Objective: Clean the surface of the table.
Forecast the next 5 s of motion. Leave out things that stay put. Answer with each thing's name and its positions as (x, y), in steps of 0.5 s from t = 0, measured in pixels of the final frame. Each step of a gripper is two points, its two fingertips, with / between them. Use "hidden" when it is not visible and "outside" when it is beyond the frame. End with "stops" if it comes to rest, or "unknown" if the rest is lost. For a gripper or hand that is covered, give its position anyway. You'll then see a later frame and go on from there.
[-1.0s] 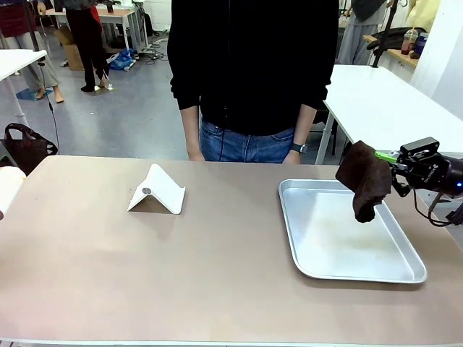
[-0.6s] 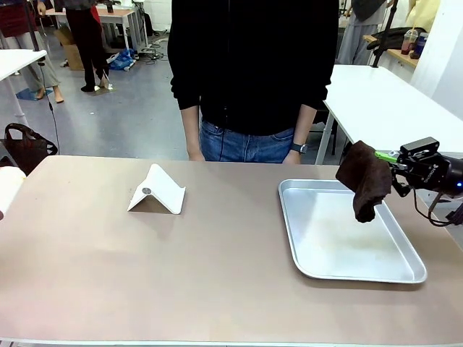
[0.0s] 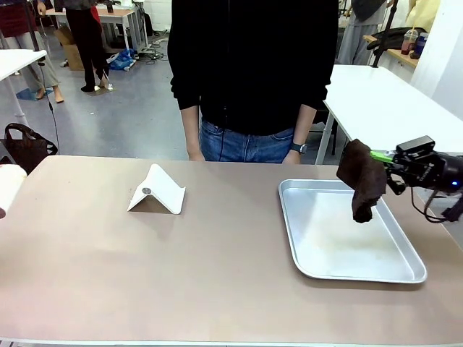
brown cloth: (362, 177) (295, 187) (256, 198) (257, 204) (257, 206) (256, 209) (253, 214) (251, 216) stops
pink lint roller with black handle: (1, 186) (32, 160) (110, 156) (144, 164) (146, 167) (149, 167) (159, 165) (161, 169) (163, 172) (164, 176) (165, 178)
robot's left gripper: outside outside (82, 143)/(79, 150) (134, 153)/(129, 158) (128, 149)/(123, 154) (139, 153)/(133, 157) (148, 145)/(141, 148) (154, 152)/(147, 155) (155, 155)/(149, 158) (157, 159)/(150, 162) (158, 162)/(151, 165)
robot's right gripper: (368, 160)/(370, 157) (294, 170)/(294, 166) (258, 183)/(257, 180) (259, 192)/(258, 189) (258, 192)/(257, 189) (257, 197)/(256, 195) (259, 204)/(257, 201) (255, 206)/(254, 203) stops

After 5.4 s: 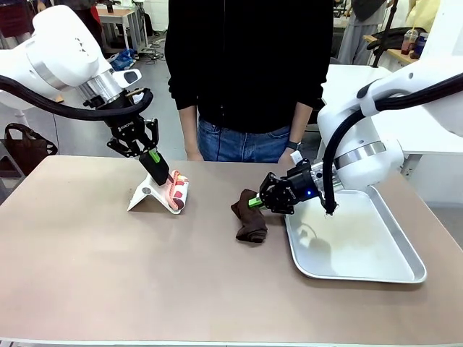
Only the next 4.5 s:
robot's left gripper: (165, 156)/(141, 166) (162, 155)/(140, 163) (155, 139)/(126, 151) (132, 113)/(105, 132) (79, 123)/(71, 151) (50, 128)/(55, 162) (50, 120)/(56, 155) stops
robot's right gripper: (256, 212)/(247, 200) (256, 213)/(246, 199) (260, 215)/(242, 193) (267, 205)/(244, 185) (289, 203)/(273, 172) (331, 198)/(336, 156) (340, 189)/(352, 149) (337, 193)/(348, 152) stops

